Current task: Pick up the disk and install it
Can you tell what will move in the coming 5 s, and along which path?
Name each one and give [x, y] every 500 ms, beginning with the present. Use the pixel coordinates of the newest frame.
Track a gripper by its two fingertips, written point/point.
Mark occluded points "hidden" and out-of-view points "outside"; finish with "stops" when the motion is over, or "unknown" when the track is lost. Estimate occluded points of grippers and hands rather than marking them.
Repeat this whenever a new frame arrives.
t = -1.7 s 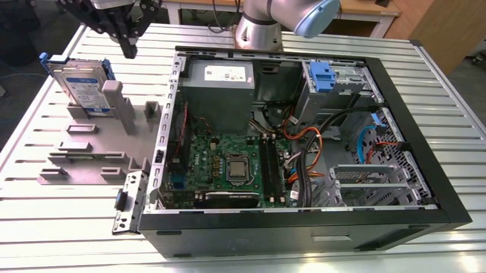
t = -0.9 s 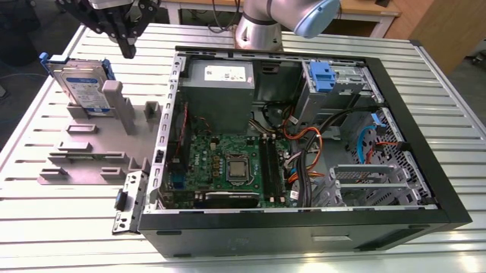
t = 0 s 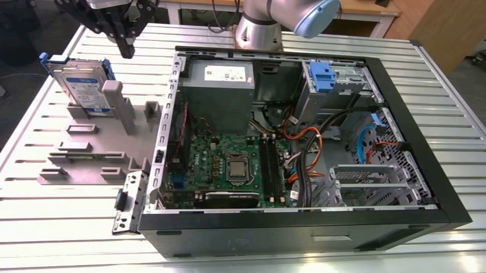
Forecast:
gripper: [132, 56]/[132, 56] [132, 56]/[131, 56] [131, 56]/[131, 56] [130, 55]/[130, 55] [127, 54]/[127, 54] [125, 54]/[125, 54] [123, 54]/[123, 54] [121, 54]/[121, 54] stops

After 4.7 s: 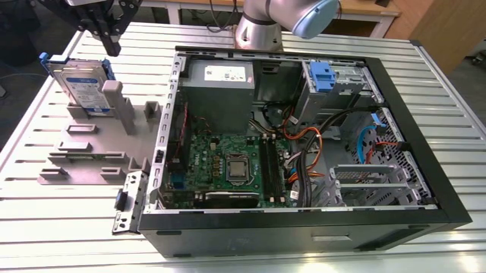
gripper: [118, 54]/[118, 54] [118, 54]/[117, 54] [117, 54]/[116, 54] [116, 54]/[115, 54] [115, 54]/[114, 54] [114, 54]/[113, 53] [113, 53]/[112, 53] [112, 53]/[111, 53] stops

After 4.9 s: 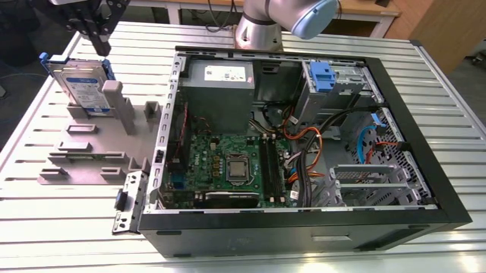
gripper: [108, 53]/[108, 53] [107, 53]/[107, 53] [106, 53]/[106, 53] [105, 53]/[105, 53] [104, 53]/[104, 53] [103, 53]/[102, 53] [102, 53]/[101, 53] [101, 53]/[101, 53] stops

